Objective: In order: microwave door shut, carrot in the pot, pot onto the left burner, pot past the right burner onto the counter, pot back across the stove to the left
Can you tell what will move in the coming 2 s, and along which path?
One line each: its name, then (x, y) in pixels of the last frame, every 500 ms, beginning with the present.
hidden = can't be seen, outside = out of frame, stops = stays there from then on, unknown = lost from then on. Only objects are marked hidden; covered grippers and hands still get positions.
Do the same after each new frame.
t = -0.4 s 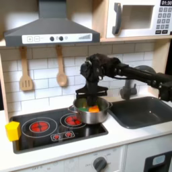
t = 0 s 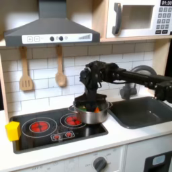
steel pot: (91, 111) (91, 111) (86, 114) (75, 117) (67, 119)
toy carrot: (91, 110) (92, 110) (88, 112) (76, 115) (68, 116)
gripper: (89, 111) (90, 112) (83, 112) (72, 117) (63, 123)

